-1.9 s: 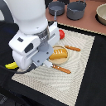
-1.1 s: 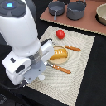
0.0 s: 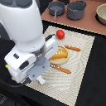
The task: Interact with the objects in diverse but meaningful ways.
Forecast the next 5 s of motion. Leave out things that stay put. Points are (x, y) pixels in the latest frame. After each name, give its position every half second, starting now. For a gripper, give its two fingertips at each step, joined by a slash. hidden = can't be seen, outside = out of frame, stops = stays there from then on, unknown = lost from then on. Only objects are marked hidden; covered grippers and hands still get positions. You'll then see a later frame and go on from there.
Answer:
gripper: (33, 76)/(46, 65) (47, 62)/(57, 50) (59, 50)/(67, 39) (66, 40)/(73, 29) (66, 32)/(75, 24) (62, 30)/(71, 23) (59, 30)/(71, 25) (58, 29)/(70, 27) (56, 32)/(68, 30) (55, 35)/(67, 33) (55, 36)/(67, 34)

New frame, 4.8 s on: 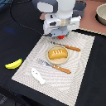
red toy tomato: (61, 34) (63, 34) (65, 32) (66, 29) (67, 20) (60, 15) (51, 22) (43, 31) (35, 41) (31, 45) (30, 46)
gripper: (54, 36)/(66, 34) (59, 33)/(68, 32) (62, 30)/(68, 29) (63, 29)/(70, 27) (65, 17)/(73, 16) (57, 11)/(64, 11) (48, 19)/(56, 19) (39, 29)/(46, 30) (29, 39)/(37, 40) (27, 43)/(36, 43) (26, 42)/(40, 41)

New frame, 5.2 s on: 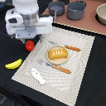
white toy fish: (38, 76) (38, 76) (38, 76) (38, 76) (38, 76) (38, 76) (38, 76) (38, 76) (36, 79) (40, 73) (47, 61)
gripper: (25, 40)/(40, 39) (19, 42)/(35, 37) (18, 53)/(33, 45) (24, 64)/(39, 55) (30, 73)/(44, 63) (30, 75)/(44, 65) (28, 77)/(42, 68) (27, 78)/(39, 70) (29, 77)/(34, 74) (33, 77)/(39, 73) (39, 61)/(45, 57)

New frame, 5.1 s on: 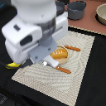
white toy fish: (49, 59) (51, 44) (51, 33) (49, 30) (47, 28) (45, 26) (44, 27) (43, 28) (43, 29) stops
gripper: (40, 57)/(46, 53) (43, 40)/(48, 36) (44, 31)/(48, 27) (45, 26)/(48, 23) (43, 26)/(46, 23) (40, 25)/(42, 22) (39, 26)/(41, 23) (40, 27)/(42, 24) (39, 28)/(43, 23) (37, 27)/(44, 20) (32, 30)/(39, 23)

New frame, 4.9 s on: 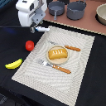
red toy tomato: (30, 46) (30, 46) (30, 46) (30, 46) (30, 46) (30, 46) (30, 46) (29, 46) (28, 46) (31, 42) (34, 36)
gripper: (33, 29)/(40, 22) (26, 35)/(36, 27) (21, 34)/(36, 31) (23, 34)/(38, 32) (24, 39)/(39, 37) (23, 42)/(38, 42) (22, 45)/(36, 44) (21, 47)/(35, 47) (25, 47)/(33, 47) (25, 46)/(33, 45) (29, 38)/(39, 37)

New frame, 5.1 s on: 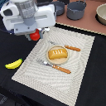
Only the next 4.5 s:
red toy tomato: (35, 35) (46, 26) (55, 18) (61, 10) (64, 3) hidden (61, 0) (59, 5) (58, 8) (58, 8)
gripper: (30, 37)/(40, 35) (41, 29)/(51, 27) (51, 20)/(61, 17) (58, 12)/(66, 9) (61, 5)/(68, 2) outside outside (58, 1)/outside (57, 1)/outside outside

